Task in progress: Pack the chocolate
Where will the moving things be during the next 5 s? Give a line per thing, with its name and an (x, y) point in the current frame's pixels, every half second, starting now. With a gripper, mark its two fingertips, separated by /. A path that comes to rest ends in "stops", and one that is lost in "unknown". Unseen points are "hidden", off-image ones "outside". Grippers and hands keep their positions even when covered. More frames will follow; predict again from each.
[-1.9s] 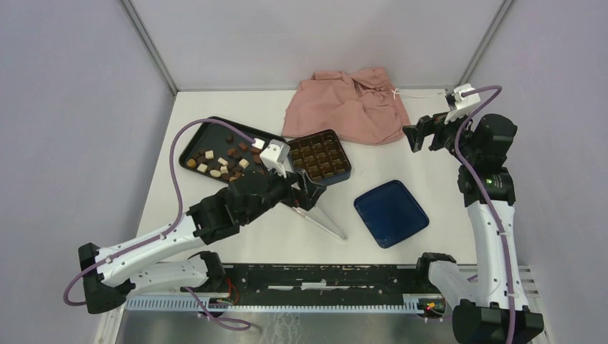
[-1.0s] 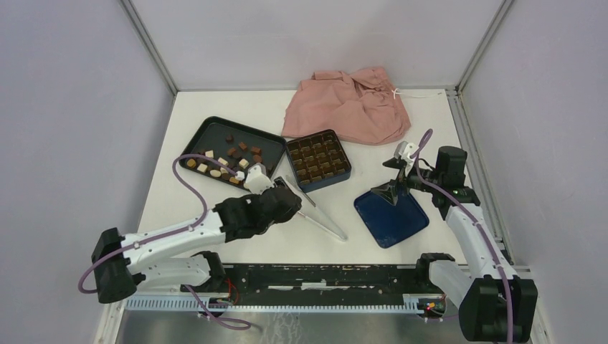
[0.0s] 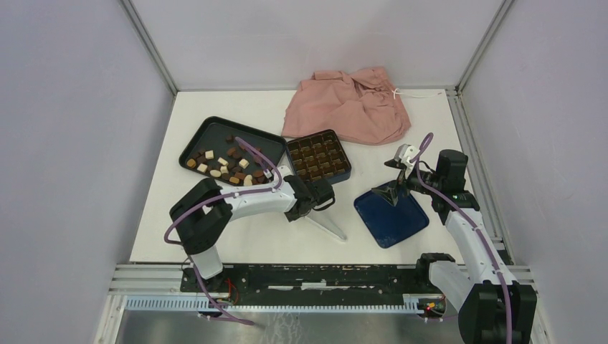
metal tongs with white handle: (312, 209) (310, 221) (305, 226) (314, 206) (324, 195) (333, 186) (337, 177) (337, 169) (336, 169) (338, 167) (342, 163)
robot's left gripper: (291, 212)/(296, 208) (295, 215)/(295, 214) (287, 218)/(287, 218) (302, 199)/(302, 199) (325, 169)/(325, 169) (338, 168)/(338, 168) (337, 164)/(337, 164) (340, 157)/(340, 157) (338, 155)/(339, 156) (309, 164)/(316, 170) (292, 173)/(294, 184)
robot's right gripper: (372, 188)/(384, 164) (372, 188)/(384, 164) (371, 190)/(382, 165) (359, 198)/(363, 173) (347, 196)/(345, 168) (338, 195)/(333, 174) (335, 183)/(335, 183) (333, 180)/(333, 180) (333, 177)/(333, 177) (337, 175)/(337, 175) (336, 165)/(336, 165)

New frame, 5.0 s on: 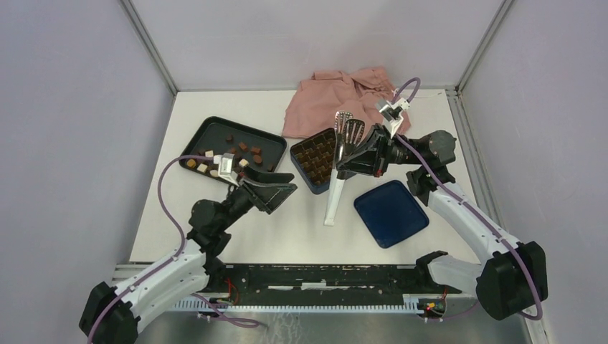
metal tongs with white handle: (342, 163) (337, 161) (336, 159) (336, 159) (336, 158) (323, 154) (306, 149) (275, 158) (251, 168) stops
robot's left gripper: (293, 174)/(296, 183) (315, 179)/(315, 187) (328, 177)/(328, 186) (339, 178)/(341, 184) (344, 175)/(346, 179) (344, 175)/(345, 179) (319, 164)/(322, 165) (270, 159)/(279, 156) (247, 184)/(257, 182) stops
robot's right gripper: (336, 164)/(336, 164) (333, 154)/(333, 154) (334, 151)/(334, 151) (334, 151)/(334, 151) (334, 150)/(334, 150) (335, 154)/(333, 149) (347, 162)/(348, 144) (356, 172)/(362, 156) (358, 179)/(364, 162) stops

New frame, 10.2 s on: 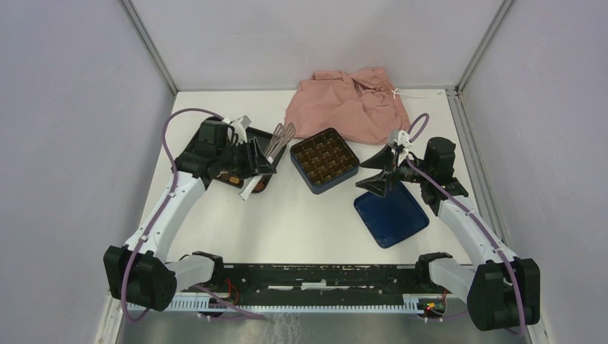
metal tongs with white handle: (267, 159) (256, 163) (248, 171) (253, 166) (262, 157) (283, 147) (310, 136) (330, 136) (339, 140) stops
robot's left gripper: (268, 172)/(275, 170) (246, 182)/(255, 180) (245, 186)/(254, 185) (245, 187)/(254, 186) (250, 168)/(259, 167) (305, 164)/(308, 168) (323, 153)/(321, 156) (340, 159)/(337, 163) (350, 164)/(349, 168) (350, 161)/(351, 170) (347, 159)/(350, 171)
robot's right gripper: (356, 183)/(360, 165) (356, 182)/(360, 164) (356, 182)/(360, 164) (356, 182)/(360, 164) (356, 185)/(359, 166) (346, 170)/(347, 142) (342, 140)/(339, 125) (341, 129)/(339, 117) (336, 122)/(335, 117) (335, 119)/(335, 119) (335, 121)/(335, 121)

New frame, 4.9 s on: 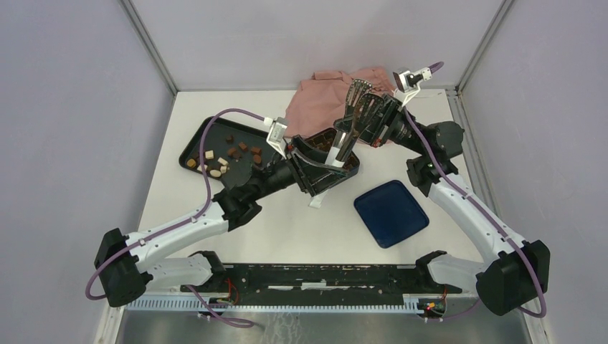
metal tongs with white handle: (341, 142) (341, 144) (343, 146) (322, 145) (306, 144) (291, 144) (274, 152) (255, 164) (247, 172) stops
robot's left gripper: (347, 159)/(349, 170) (350, 156)/(354, 169) (350, 159)/(353, 166) (331, 157)/(335, 161) (312, 159)/(320, 158) (292, 153)/(299, 150) (288, 155)/(294, 151) (256, 176)/(262, 172) (247, 186)/(257, 181) stops
robot's right gripper: (335, 121)/(335, 121) (334, 124)/(334, 124) (336, 124)/(335, 121) (353, 135)/(354, 122) (366, 154)/(373, 142) (368, 160)/(377, 146) stops

